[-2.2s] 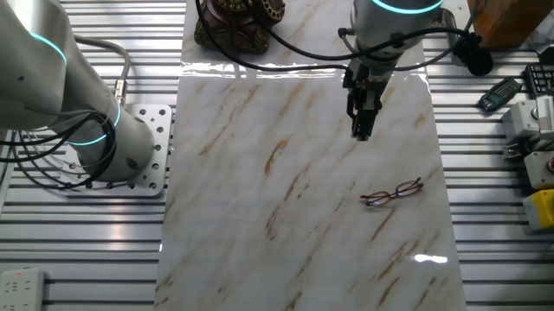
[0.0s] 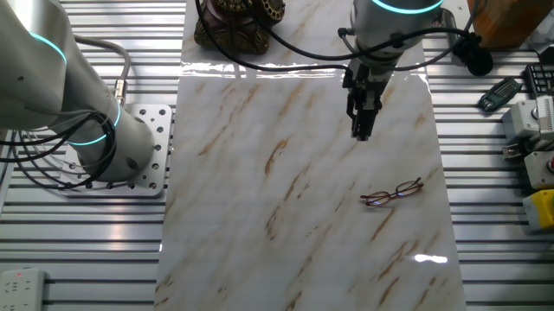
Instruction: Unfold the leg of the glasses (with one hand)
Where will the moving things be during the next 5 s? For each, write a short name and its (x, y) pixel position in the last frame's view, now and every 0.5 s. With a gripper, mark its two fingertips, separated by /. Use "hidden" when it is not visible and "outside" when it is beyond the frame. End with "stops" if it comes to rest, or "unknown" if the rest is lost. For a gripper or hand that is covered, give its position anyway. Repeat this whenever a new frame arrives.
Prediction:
gripper: (352, 89)/(356, 134) (352, 88)/(357, 133) (352, 103)/(354, 124) (352, 112)/(352, 115) (352, 112)/(352, 112) (352, 112)/(352, 112) (352, 112)/(352, 112) (353, 112)/(353, 112) (377, 128)/(377, 128) (411, 143)/(411, 143) (415, 154)/(415, 154)

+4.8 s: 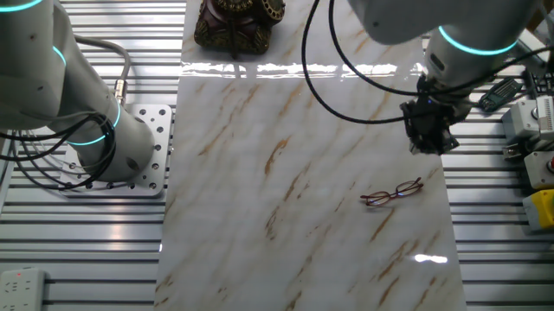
gripper: (415, 152)/(415, 152) (415, 160)/(415, 160) (419, 168)/(419, 168) (419, 171)/(419, 171) (422, 175)/(422, 175) stops

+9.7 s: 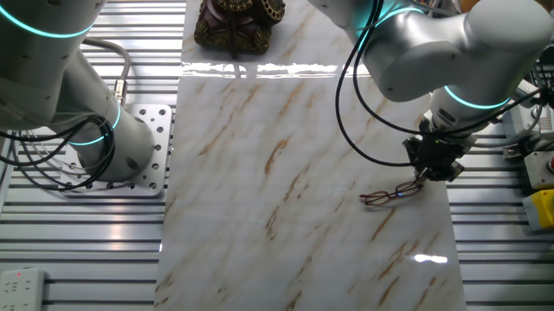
red-framed glasses: (391, 193) (392, 191) (392, 189) (393, 187) (391, 183) (389, 179) (387, 176) (385, 172) (381, 164) (383, 157) (387, 154)
gripper: (420, 177)/(421, 178) (422, 175)/(423, 176) (425, 172)/(426, 173) (428, 168)/(429, 169) (430, 163)/(431, 164) (430, 158)/(432, 159) (431, 153)/(433, 154) (432, 147)/(434, 148) (433, 139)/(434, 140) (437, 131)/(438, 133) (444, 126)/(445, 128)

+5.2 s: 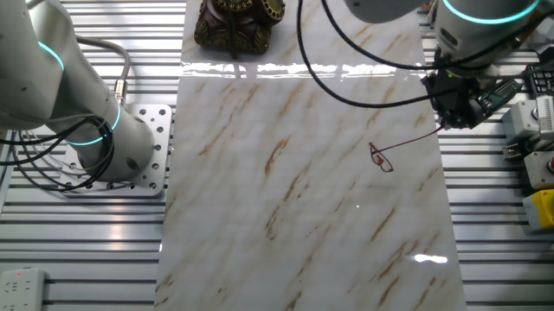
red-framed glasses: (389, 153) (396, 147) (400, 147) (405, 147) (409, 148) (413, 150) (415, 153) (415, 154) (415, 155) (415, 156) (409, 161)
gripper: (444, 123)/(446, 125) (449, 115)/(451, 116) (451, 114)/(453, 115) (457, 113)/(459, 114) (462, 113)/(463, 114) (464, 114)/(465, 116) (465, 118)/(466, 119) (464, 121)/(466, 122) stops

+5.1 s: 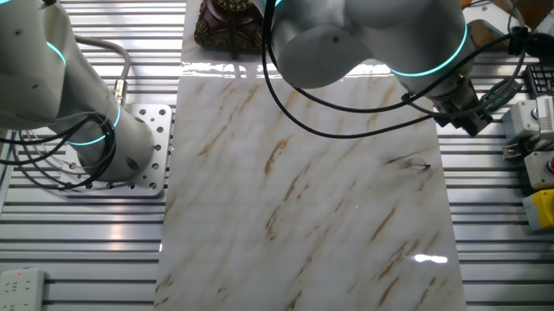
red-framed glasses: (408, 162) (396, 162) stops
gripper: (464, 122)/(466, 124) (462, 119)/(469, 126) (464, 126)/(471, 133) (463, 128)/(468, 134) (465, 127)/(465, 127) (460, 123)/(463, 131) (449, 142)/(449, 142) (447, 142)/(447, 142) (449, 131)/(449, 131) (446, 116)/(446, 116) (424, 113)/(424, 113)

